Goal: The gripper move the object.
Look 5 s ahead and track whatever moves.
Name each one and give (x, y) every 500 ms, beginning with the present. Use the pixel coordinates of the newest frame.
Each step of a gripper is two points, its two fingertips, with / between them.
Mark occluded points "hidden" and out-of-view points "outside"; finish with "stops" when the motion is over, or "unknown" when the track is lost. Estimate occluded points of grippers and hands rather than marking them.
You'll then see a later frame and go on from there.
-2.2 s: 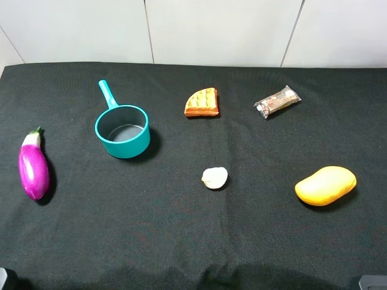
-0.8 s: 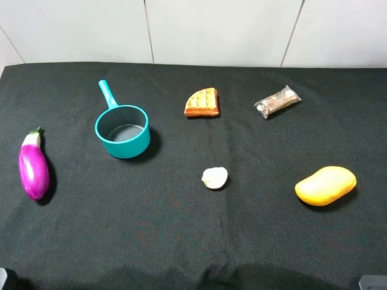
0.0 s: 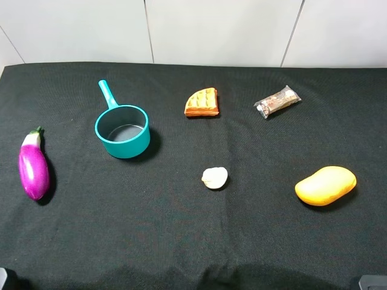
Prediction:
black robot gripper: outside (383, 110)/(386, 104) (336, 125)/(347, 113) (283, 141)/(296, 124) (248, 157)/(260, 136) (229, 175)/(240, 150) (221, 186)/(230, 159) (213, 189)/(223, 163) (209, 195)/(218, 167) (211, 194)/(218, 169) (214, 192)/(221, 172)

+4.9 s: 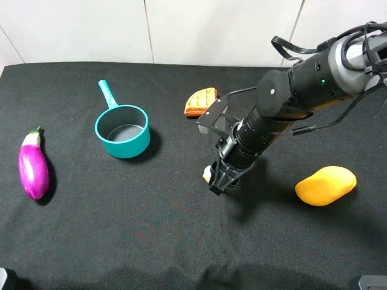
small white toy duck: (216, 176) (216, 175) (219, 166) (227, 152) (235, 134) (254, 103) (287, 85) (311, 76) (324, 69) (323, 74) (322, 87)
black robot gripper: (214, 192)/(221, 172) (214, 191)/(221, 171) (217, 182)/(224, 163) (222, 168)/(232, 150) (231, 147)/(244, 134) (249, 114)/(266, 106) (280, 96)/(300, 90) (301, 86)/(323, 82) (314, 78)/(336, 76) (313, 82)/(332, 82) (313, 94)/(331, 94)

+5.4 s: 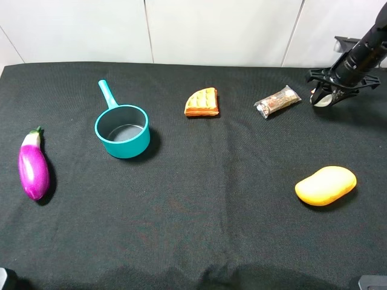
small white toy duck: (322, 97) (318, 101) (317, 102) stops
black robot gripper: (313, 103)/(331, 105) (309, 107)/(327, 108) (305, 107)/(329, 109) (300, 104)/(336, 108) (310, 93)/(345, 98) (330, 77)/(361, 82) (350, 61)/(377, 66) (368, 53)/(386, 57) outside outside outside

